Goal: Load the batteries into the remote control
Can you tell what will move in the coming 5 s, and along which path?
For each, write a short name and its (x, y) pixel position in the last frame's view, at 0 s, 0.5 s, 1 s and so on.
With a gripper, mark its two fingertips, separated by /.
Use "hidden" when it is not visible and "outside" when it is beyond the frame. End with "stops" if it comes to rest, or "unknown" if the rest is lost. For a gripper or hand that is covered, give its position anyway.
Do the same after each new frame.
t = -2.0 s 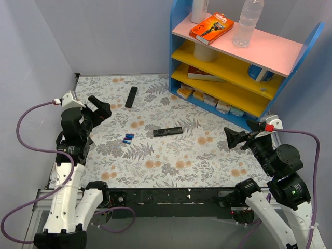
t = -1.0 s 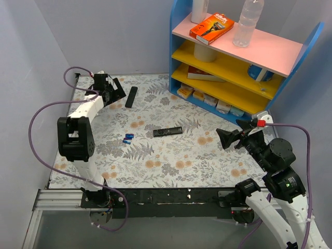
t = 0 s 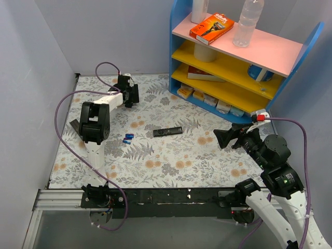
slim black remote control: (131, 97) (132, 99) (136, 103) (150, 105) (165, 106) (178, 106) (182, 106) (183, 105) (184, 106) (183, 111) (181, 115)
black battery cover: (129, 103) (130, 106) (135, 110) (148, 115) (163, 118) (177, 119) (181, 119) (182, 118) (184, 120) (186, 125) (185, 128)
robot's left gripper: (122, 102)/(135, 102) (127, 105)/(133, 105) (131, 113)/(138, 112) (147, 111)/(151, 108) (169, 119)/(172, 116) (180, 117)/(181, 115) (182, 116)/(184, 113) (183, 115)/(184, 113) (171, 101)/(183, 98) (177, 106)/(192, 103) (183, 109)/(185, 109)
robot's right gripper: (215, 129)/(231, 124) (210, 133)/(226, 128) (200, 143)/(214, 136) (191, 130)/(201, 126) (183, 122)/(187, 121) (179, 124)/(181, 122) (177, 123)/(178, 122) (177, 123)/(177, 122) (178, 124)/(181, 122) (181, 131)/(186, 128) (181, 133)/(187, 130)

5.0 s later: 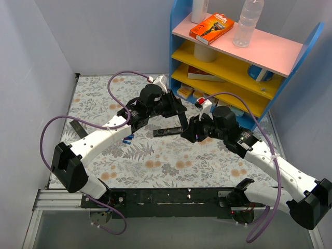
slim black remote control: (181, 115) (176, 125) (176, 123) (177, 124) (177, 123) (177, 123) (176, 121) (175, 120) (168, 112) (157, 103) (154, 114)
black battery cover: (185, 128) (181, 137) (181, 136) (181, 136) (181, 136) (182, 136) (182, 133) (182, 132) (186, 140) (193, 151) (201, 149)
robot's left gripper: (183, 110)/(185, 109) (178, 119)/(180, 119) (178, 117)/(181, 116) (179, 117)/(181, 116) (179, 117)/(182, 116) (178, 115)/(180, 115) (176, 112)/(178, 111) (175, 112)/(178, 111) (166, 104)/(168, 103) (155, 97)/(157, 96) (157, 111)/(159, 111)
robot's right gripper: (181, 134)/(187, 130) (178, 130)/(189, 123) (175, 133)/(184, 128) (177, 133)/(182, 129) (176, 133)/(183, 129) (177, 133)/(183, 130) (178, 131)/(183, 127) (179, 131)/(184, 127) (178, 139)/(182, 135) (189, 148)/(195, 145) (203, 145)/(212, 143)

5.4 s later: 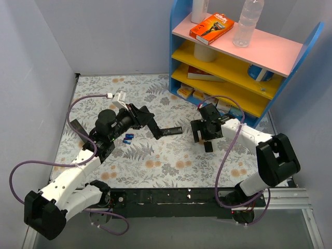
slim black remote control: (151, 122) (132, 121) (115, 123) (113, 126) (112, 127) (115, 130) (119, 133) (121, 132) (121, 132) (126, 134) (140, 132)
blue battery: (127, 142) (127, 142) (127, 142) hidden hidden hidden hidden hidden (174, 156) (173, 157) hidden
dark blue-purple battery: (129, 135) (129, 135) hidden hidden hidden hidden (127, 121) (126, 115) (124, 108) (123, 101) (121, 94)
robot's left gripper: (151, 114)/(153, 114) (132, 111)/(134, 110) (110, 112)/(113, 112) (109, 116)/(111, 115) (108, 117)/(111, 117) (111, 121)/(113, 120) (115, 123)/(118, 123) (118, 122)/(120, 122) (118, 122)/(120, 122) (123, 125)/(125, 124) (138, 123)/(140, 122)
robot's right gripper: (196, 140)/(211, 137) (159, 137)/(167, 130) (131, 145)/(136, 138) (127, 146)/(132, 138) (128, 143)/(130, 140) (152, 152)/(152, 151) (174, 161)/(176, 159) (174, 161)/(178, 156) (170, 158)/(174, 154) (172, 156)/(172, 155) (170, 131)/(170, 131)

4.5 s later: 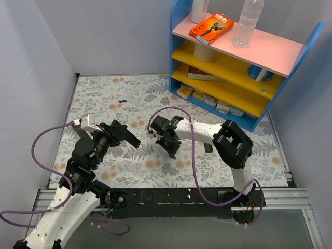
slim black remote control: (126, 134) (140, 132) (149, 122) (150, 117) (150, 115) (151, 114) (151, 115) (151, 119) (151, 123) (151, 126) (151, 127)
blue battery: (173, 157) hidden (167, 115) (162, 119) (160, 119) (160, 120) (160, 122) (160, 126) (159, 130) stops
dark blue-purple battery: (123, 101) (121, 94) (119, 87) (117, 80) hidden hidden hidden hidden hidden hidden hidden
robot's left gripper: (123, 125)/(125, 125) (138, 123)/(140, 122) (148, 113)/(149, 112) (149, 106)/(150, 106) (149, 105)/(150, 104) (149, 104)/(150, 103) (150, 104)/(151, 104) (150, 108)/(151, 107) (149, 116)/(150, 115) stops
robot's right gripper: (172, 156)/(172, 155) (170, 131)/(170, 130) (165, 116)/(165, 115) (159, 120)/(160, 119) (158, 120)/(158, 119) (158, 120)/(159, 119) (159, 122)/(159, 122) (159, 125)/(159, 124) (159, 130)/(159, 129) (157, 134)/(158, 132) (157, 134)/(159, 132)

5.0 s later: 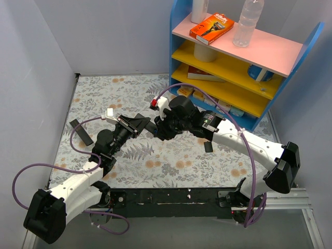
slim black remote control: (151, 127) (150, 126) (150, 126) (151, 126) (153, 127) (158, 127) (160, 128) stops
blue battery: (158, 132) hidden hidden (159, 133) (161, 134) (165, 136) (167, 138) stops
robot's left gripper: (149, 119)/(149, 118) (149, 118)/(149, 117) (149, 117)/(149, 116) (149, 118)/(149, 117) (151, 119)/(151, 118) (157, 119)/(158, 118) (160, 119)/(160, 118) stops
robot's right gripper: (157, 134)/(159, 131) (156, 135)/(160, 129) (156, 135)/(161, 128) (158, 134)/(164, 126) (160, 128)/(165, 119) (165, 135)/(164, 127) (164, 137)/(164, 131) (164, 136)/(163, 132) (164, 136)/(163, 133) (163, 136)/(163, 133) (161, 138)/(161, 136)

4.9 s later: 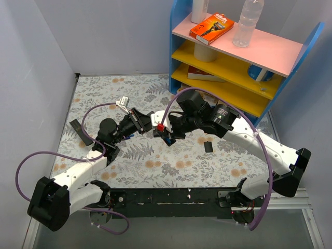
robot's right gripper: (161, 137)/(161, 135) (159, 136)/(159, 132) (163, 133)/(163, 128) (165, 136)/(165, 132) (165, 138)/(165, 135) (164, 138)/(164, 137) (165, 138)/(165, 136) (165, 139)/(165, 135) (166, 139)/(165, 134) (163, 141)/(162, 135) (162, 140)/(162, 137)

